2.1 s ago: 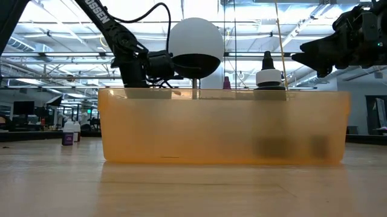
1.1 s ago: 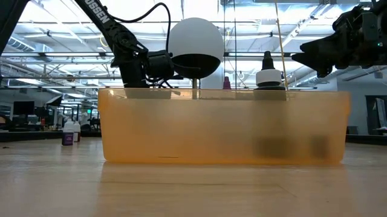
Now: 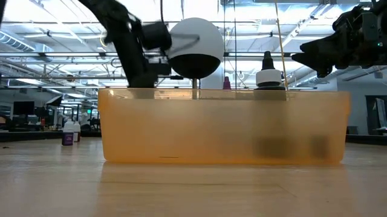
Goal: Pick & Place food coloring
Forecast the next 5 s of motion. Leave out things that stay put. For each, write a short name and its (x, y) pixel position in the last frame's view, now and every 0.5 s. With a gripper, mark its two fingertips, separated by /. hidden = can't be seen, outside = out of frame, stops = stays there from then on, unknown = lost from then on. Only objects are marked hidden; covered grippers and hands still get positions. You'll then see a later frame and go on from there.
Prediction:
translucent orange bin: (224, 127) (224, 127) (211, 126) (207, 126) stops
large black-tipped bottle: (270, 108) (270, 108) (262, 109) stops
large magenta-tipped bottle: (227, 115) (227, 115) (221, 115) stops
robot's left gripper: (156, 117)/(157, 117) (159, 87)/(159, 85) (162, 135)/(162, 134) (165, 143)/(164, 143) (171, 126)/(170, 124) (134, 98)/(133, 99) (113, 106)/(117, 106) (117, 126)/(122, 126) (115, 132)/(121, 134) (115, 136)/(119, 138) (115, 132)/(116, 132)

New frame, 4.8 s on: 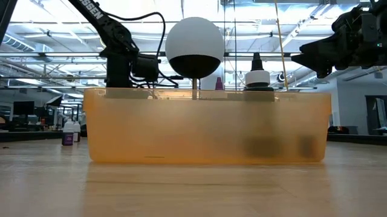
robot's left gripper: (115, 137)/(117, 138) (123, 100)/(124, 100) (145, 80)/(145, 79) (138, 125)/(138, 126) (141, 130)/(142, 130) (139, 116)/(139, 116) (105, 66)/(109, 66) (79, 109)/(91, 108) (73, 126)/(86, 125) (72, 140)/(84, 140) (73, 137)/(85, 137)

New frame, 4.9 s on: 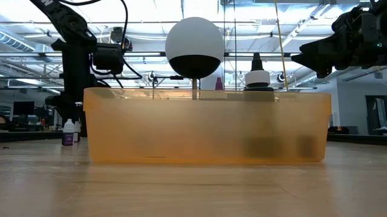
small red food coloring bottle: (76, 132) (76, 132) (77, 131) (96, 98) (149, 59) hidden hidden hidden hidden hidden hidden
robot's left gripper: (76, 137)/(87, 137) (70, 136)/(82, 137) (73, 136)/(78, 137) (95, 107)/(97, 106) (158, 52)/(159, 51) (181, 91)/(182, 91) (187, 112)/(188, 113) (195, 136)/(196, 137) (187, 106)/(193, 102) (108, 71)/(116, 71) (67, 117)/(79, 118)

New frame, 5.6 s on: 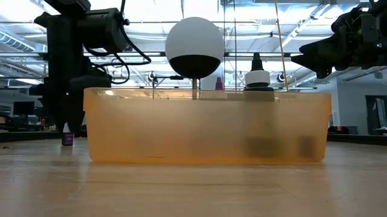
translucent orange bin: (207, 126) (207, 126) (207, 126) (207, 126) (194, 126) (190, 126) stops
small purple food coloring bottle: (68, 133) (93, 108) (134, 66) hidden hidden hidden hidden hidden hidden hidden hidden
large black-tipped bottle: (260, 109) (260, 109) (260, 109) (260, 109) (250, 109) (246, 109) stops
large magenta-tipped bottle: (220, 115) (220, 115) (220, 115) (220, 115) (212, 115) stops
robot's left gripper: (65, 135)/(76, 136) (87, 122)/(88, 122) (133, 70)/(135, 69) (132, 112)/(133, 112) (120, 124)/(121, 124) (117, 131)/(120, 132) (117, 88)/(120, 88) (24, 47)/(35, 41) outside outside outside

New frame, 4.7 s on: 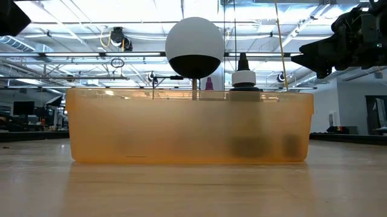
large blue-tipped bottle: hidden hidden hidden hidden hidden (119, 63) (123, 77) (119, 101) (119, 109) stops
robot's left gripper: outside outside outside outside (2, 41)/(12, 37) (114, 71)/(117, 67) (117, 80)/(120, 76) (112, 96)/(114, 94) (110, 109)/(113, 108) (109, 50)/(124, 35) outside

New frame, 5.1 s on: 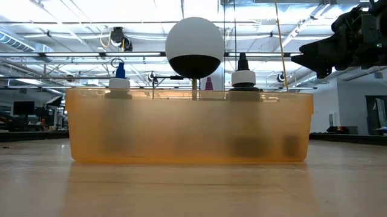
large blue-tipped bottle: (119, 110) (119, 110) (119, 110) (119, 110) (119, 110) (119, 110) (119, 110) (119, 110) (125, 102) (141, 82) (157, 61)
robot's left gripper: outside outside outside outside outside outside outside outside outside outside (156, 65)/(165, 60)

